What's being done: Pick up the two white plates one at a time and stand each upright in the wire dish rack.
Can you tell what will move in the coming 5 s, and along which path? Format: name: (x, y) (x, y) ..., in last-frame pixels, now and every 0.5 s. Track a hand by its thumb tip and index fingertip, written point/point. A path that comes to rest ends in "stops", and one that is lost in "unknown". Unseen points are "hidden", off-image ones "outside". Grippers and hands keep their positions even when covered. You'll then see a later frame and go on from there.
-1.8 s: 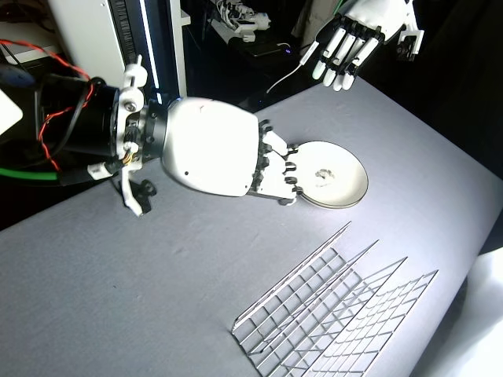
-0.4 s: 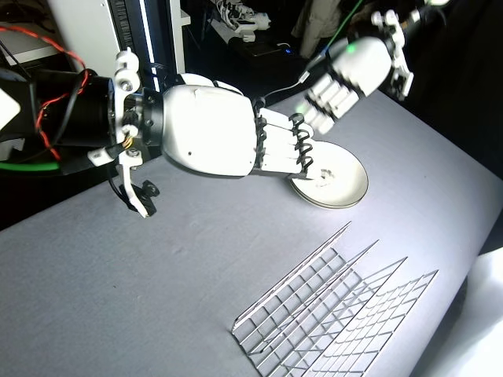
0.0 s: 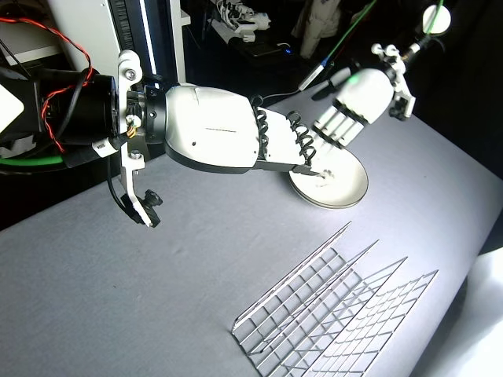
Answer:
white plate: (328, 174) (328, 174) (328, 174) (327, 175) (326, 176) (325, 177) (323, 180) (321, 183) stops
left robot hand: (244, 114)/(317, 140) (240, 122)/(310, 146) (240, 127)/(302, 151) (249, 138)/(309, 154) (258, 150)/(316, 157) (267, 161)/(324, 159) (277, 175)/(326, 168) (287, 190)/(327, 176) (303, 196)/(342, 177) (308, 194)/(345, 175) (309, 194)/(334, 176)
right robot hand: (313, 98)/(305, 145) (326, 111)/(323, 156) (326, 111)/(321, 155) (322, 114)/(317, 158) (318, 118)/(313, 161) (314, 122)/(309, 164) (310, 126)/(305, 168) (306, 130)/(302, 172) stops

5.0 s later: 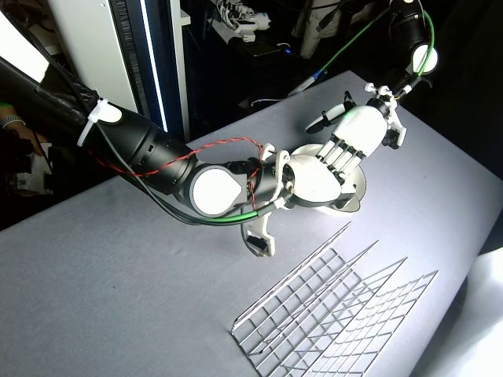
white plate: (321, 184) (319, 181) (319, 180) (326, 170) (339, 160) (357, 152) (382, 147) (385, 175) (372, 225) (360, 272) (349, 296)
left robot hand: (309, 194)/(334, 176) (310, 188)/(330, 172) (311, 185)/(330, 170) (319, 170)/(340, 157) (330, 151)/(354, 141) (345, 134)/(372, 128) (368, 123)/(397, 120) (373, 150)/(403, 150) (364, 201)/(394, 204) (354, 248)/(385, 254) (341, 274)/(371, 283)
right robot hand: (307, 132)/(302, 174) (307, 130)/(306, 171) (329, 115)/(339, 158) (346, 97)/(366, 141) (353, 92)/(380, 136) (365, 82)/(390, 134) (368, 80)/(386, 137) (356, 92)/(372, 146) (340, 110)/(356, 159) (328, 124)/(343, 170) (328, 124)/(343, 170)

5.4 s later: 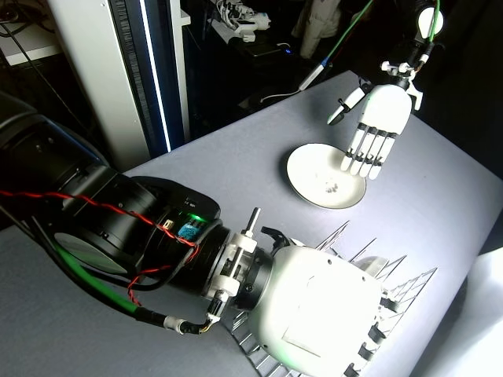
white plate: (340, 313) (338, 316) (337, 320) stops
white plate: (327, 176) (327, 176) (327, 176) (327, 176) (334, 174) (340, 173) stops
left robot hand: (331, 295)/(359, 305) (327, 297)/(362, 307) (335, 274)/(406, 282) (342, 242)/(440, 238) (318, 199)/(403, 166) (296, 198)/(364, 153) (293, 198)/(350, 153) (300, 194)/(351, 157) (311, 192)/(356, 159) (317, 195)/(352, 164) (323, 186)/(346, 162)

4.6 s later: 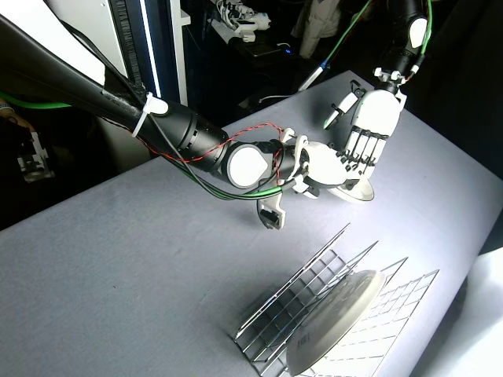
white plate: (340, 174) (339, 173) (337, 169) (336, 167) (343, 167) (353, 152) (373, 149) (373, 160) (361, 183) (354, 223) (349, 247)
left robot hand: (317, 196)/(351, 165) (324, 183)/(345, 161) (325, 176)/(345, 157) (327, 168)/(347, 151) (332, 153)/(356, 142) (342, 135)/(367, 127) (358, 125)/(385, 122) (357, 136)/(384, 135) (346, 161)/(375, 163) (341, 204)/(368, 209) (336, 230)/(363, 235)
right robot hand: (325, 129)/(340, 168) (325, 129)/(340, 168) (335, 124)/(351, 165) (346, 117)/(362, 163) (356, 109)/(368, 160) (354, 110)/(368, 160) (352, 110)/(367, 158) (350, 111)/(366, 157) (349, 111)/(365, 156) stops

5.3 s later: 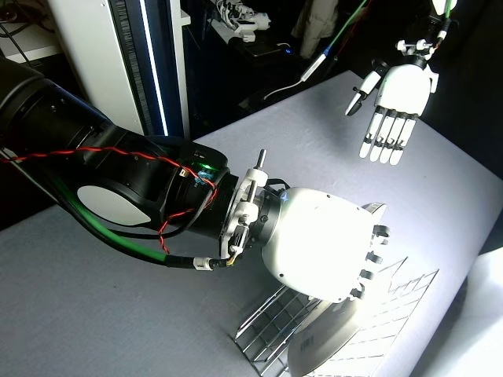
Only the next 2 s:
left robot hand: (332, 236)/(360, 241) (332, 225)/(385, 224) (322, 196)/(398, 179) (299, 153)/(358, 133) (291, 128)/(312, 127)
right robot hand: (347, 115)/(362, 157) (342, 112)/(354, 157) (336, 104)/(348, 143) (337, 101)/(353, 122) (342, 108)/(355, 120)

